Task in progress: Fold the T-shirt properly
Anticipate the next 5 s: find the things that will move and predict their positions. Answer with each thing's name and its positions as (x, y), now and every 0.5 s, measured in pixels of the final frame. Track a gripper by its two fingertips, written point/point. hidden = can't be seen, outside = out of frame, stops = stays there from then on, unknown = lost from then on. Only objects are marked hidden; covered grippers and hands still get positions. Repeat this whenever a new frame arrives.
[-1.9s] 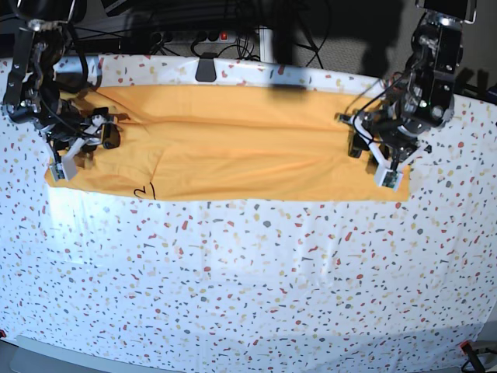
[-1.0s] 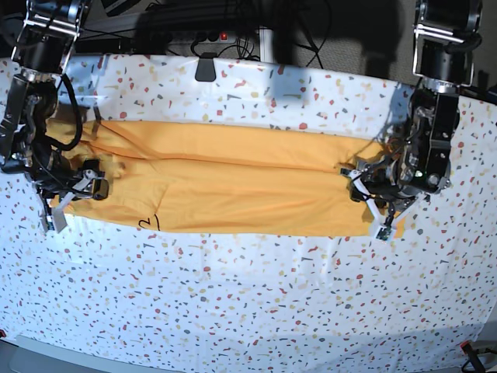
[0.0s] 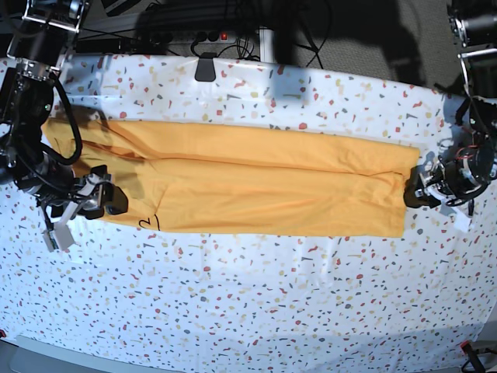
orange T-shirt: (227, 180) (227, 180) (221, 180) (206, 183) (189, 184) (183, 184) (180, 183) stops
robot's left gripper: (419, 193)/(405, 197) (401, 184)/(390, 188) (397, 186)/(396, 187) (364, 219)/(363, 219) (270, 205)/(269, 205) (222, 199)/(220, 198) (232, 199)/(219, 195) (239, 208)/(212, 199) (249, 206)/(222, 194) (249, 206)/(221, 194) (279, 202)/(252, 189)
robot's right gripper: (127, 216)/(106, 225) (126, 216)/(106, 225) (126, 216)/(106, 225) (126, 223)/(105, 232) (127, 261)/(102, 277) (129, 262)/(104, 279) (129, 262)/(104, 279) (113, 259)/(87, 273) (3, 219)/outside (25, 182)/(7, 172) (62, 183)/(47, 173)

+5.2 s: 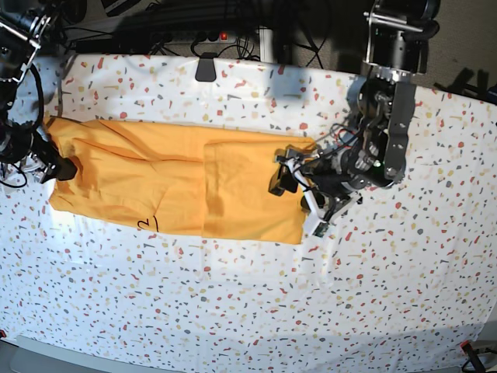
orange T-shirt: (179, 183) (196, 189) (214, 196) (232, 197) (250, 193) (259, 194) (281, 193) (283, 194) (283, 194) (284, 193) (288, 191)
robot's left gripper: (298, 201)/(271, 188) (307, 200)/(281, 187) (308, 199)/(282, 186) (308, 200)/(282, 186) (315, 218)/(287, 200) (359, 214)/(330, 197) (372, 189)/(344, 171) (400, 196)/(370, 182) (390, 197)/(360, 183) (383, 173)/(355, 162) (383, 172)/(355, 161)
robot's right gripper: (74, 181)/(58, 172) (95, 180)/(88, 177) (106, 227)/(105, 226) (198, 268)/(197, 268) (237, 236)/(236, 236) (272, 238)/(271, 238) (316, 239)/(305, 239) (323, 278)/(315, 277) (231, 243)/(219, 246) (247, 224)/(235, 226) (287, 198)/(274, 204)

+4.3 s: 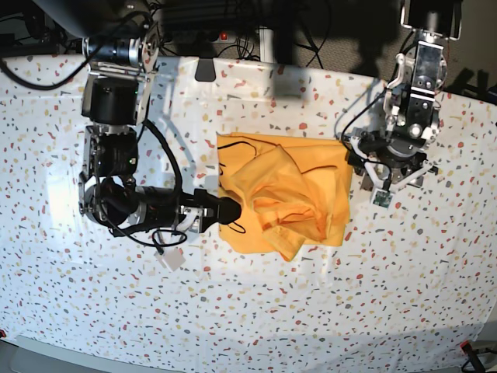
orange T-shirt: (283, 194) (287, 192) (290, 189) stops
robot's left gripper: (386, 173)/(358, 161) (383, 172)/(355, 161) (383, 172)/(355, 161) (383, 172)/(355, 161) (429, 175)/(402, 163) (485, 221)/(456, 214) (405, 228)/(370, 216) (297, 191)/(265, 165) (299, 189)/(270, 170) (316, 181)/(288, 161) (323, 170)/(295, 151)
robot's right gripper: (234, 222)/(222, 225) (264, 216)/(250, 220) (340, 191)/(328, 198) (363, 218)/(353, 225) (372, 260)/(362, 269) (305, 301)/(288, 310) (253, 272)/(237, 279) (248, 267)/(233, 275) (252, 269)/(236, 276) (257, 261)/(242, 269) (273, 240)/(260, 254)

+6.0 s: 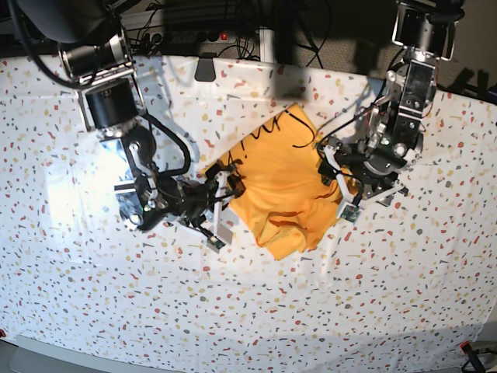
orange T-shirt: (283, 180) (284, 176) (284, 176) (284, 177) (284, 179) (297, 186) (301, 189) stops
robot's left gripper: (358, 192)/(330, 178) (364, 208)/(336, 194) (365, 208)/(337, 194) (365, 207)/(337, 193) (365, 205)/(337, 191) (391, 246)/(359, 234) (381, 246)/(348, 234) (382, 238)/(349, 226) (384, 231)/(352, 219) (454, 216)/(423, 217) (480, 148)/(447, 142)
robot's right gripper: (241, 193)/(228, 205) (244, 160)/(232, 174) (286, 195)/(272, 213) (318, 248)/(302, 263) (264, 268)/(246, 278) (189, 269)/(171, 274) (253, 250)/(238, 258) (262, 264)/(245, 274) (247, 235)/(231, 243) (222, 278)/(202, 288) (141, 160)/(120, 172)

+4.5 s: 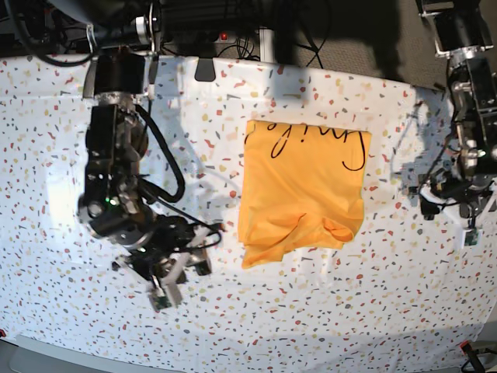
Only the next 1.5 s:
robot's left gripper: (454, 216)/(423, 217) (480, 148)/(447, 142) (475, 63)/(443, 54) outside
robot's right gripper: (222, 278)/(202, 288) (141, 160)/(120, 172) (117, 39)/(97, 50) outside

